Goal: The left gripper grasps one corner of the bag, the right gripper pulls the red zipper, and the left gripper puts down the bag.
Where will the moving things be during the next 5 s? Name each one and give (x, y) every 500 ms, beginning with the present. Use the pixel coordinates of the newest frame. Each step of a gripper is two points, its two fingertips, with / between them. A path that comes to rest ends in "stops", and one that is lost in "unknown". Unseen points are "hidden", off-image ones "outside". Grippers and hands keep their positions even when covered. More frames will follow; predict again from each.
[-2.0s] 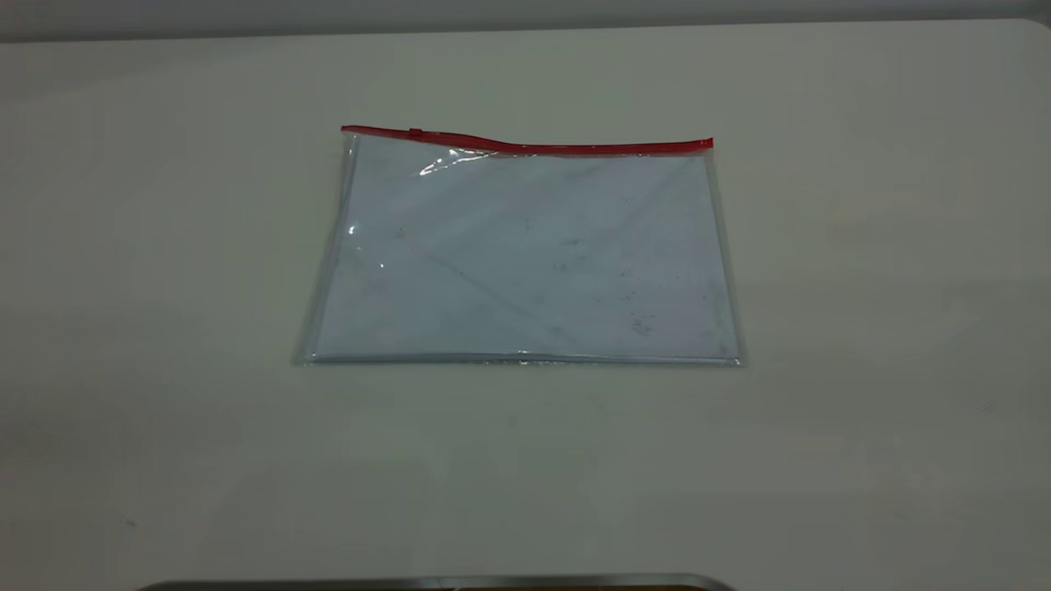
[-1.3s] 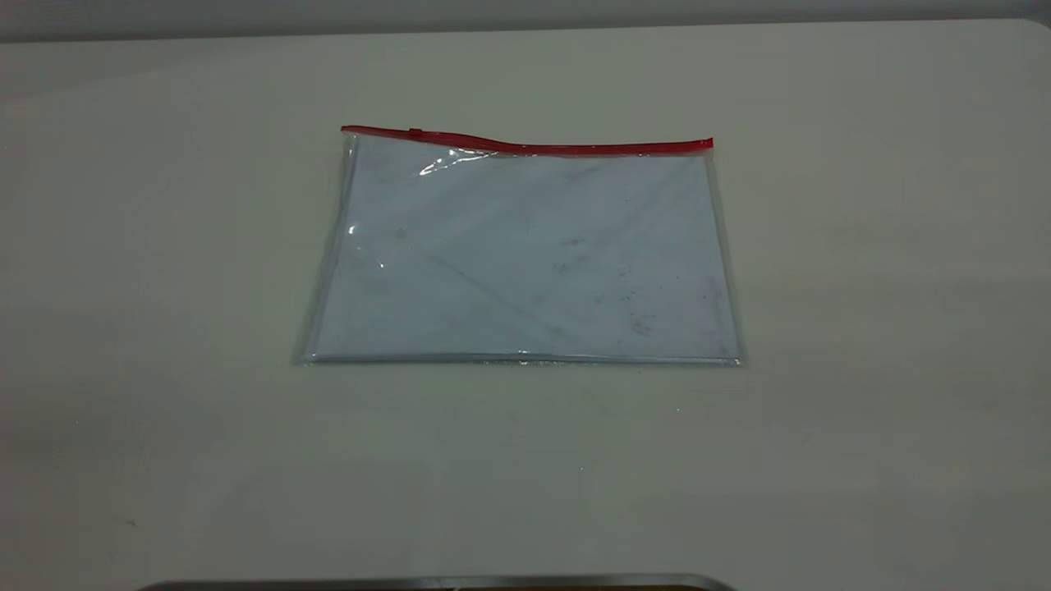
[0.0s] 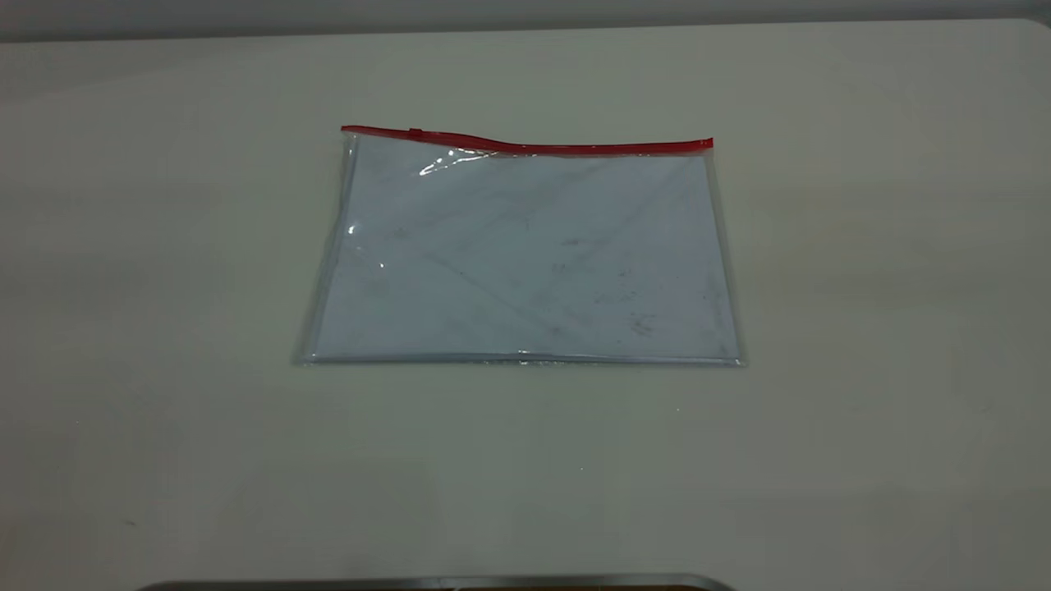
clear plastic bag with red zipper: (525, 251) (525, 251) (525, 251) (525, 251) (525, 251) (526, 248) (528, 230) (539, 215) (579, 277) (611, 313) (629, 323)
robot's left gripper: outside outside (113, 16)/(180, 3) (238, 98)/(286, 91) (309, 142)/(350, 136) (364, 169)/(402, 163) (393, 145)/(396, 145) (441, 75)/(440, 79) (504, 132)/(503, 137) (557, 150)/(555, 154) (579, 144)/(577, 149)
robot's right gripper: outside outside outside outside outside outside outside (888, 1)/outside (652, 87)/(693, 47) (609, 148)/(647, 109) (583, 143)/(615, 113)

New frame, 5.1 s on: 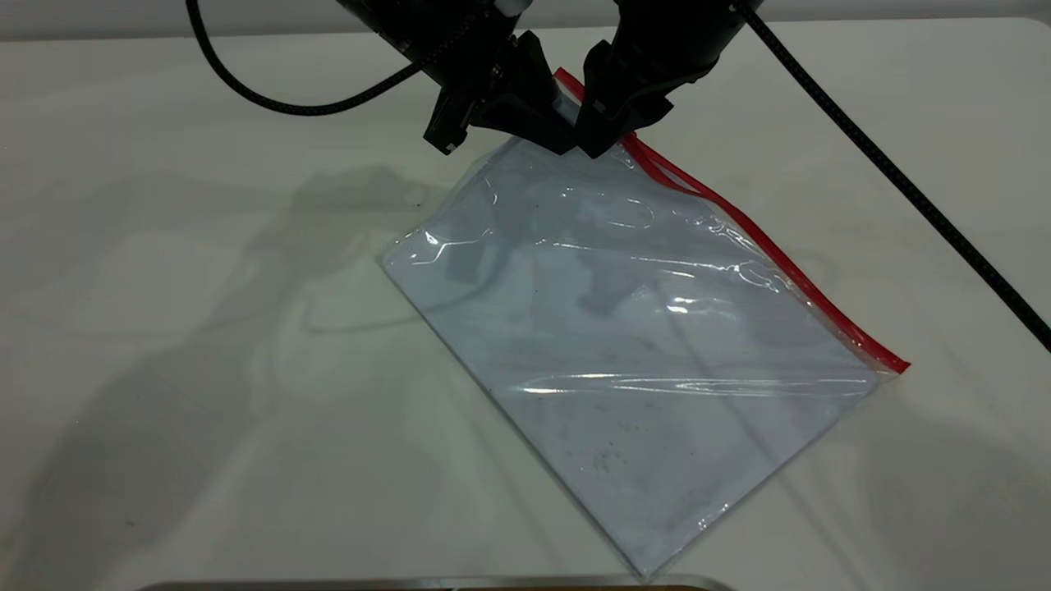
clear plastic bag with red zipper: (632, 325) (634, 327) (631, 325) (627, 307) (624, 288) (623, 283) (599, 292) (570, 307) stops
robot's left gripper: (580, 146)/(578, 150) (580, 147)/(578, 151) (573, 138)/(571, 142) (561, 98)/(560, 102) (519, 99)/(519, 103) (497, 122)/(496, 126) (481, 117)/(479, 130) (459, 22)/(477, 56) outside outside outside
robot's right gripper: (584, 142)/(614, 113) (596, 141)/(613, 123) (613, 133)/(615, 131) (705, 138)/(706, 137) (835, 191)/(837, 191) (891, 218)/(894, 217) (868, 200)/(899, 192) (848, 165)/(896, 151) outside outside outside

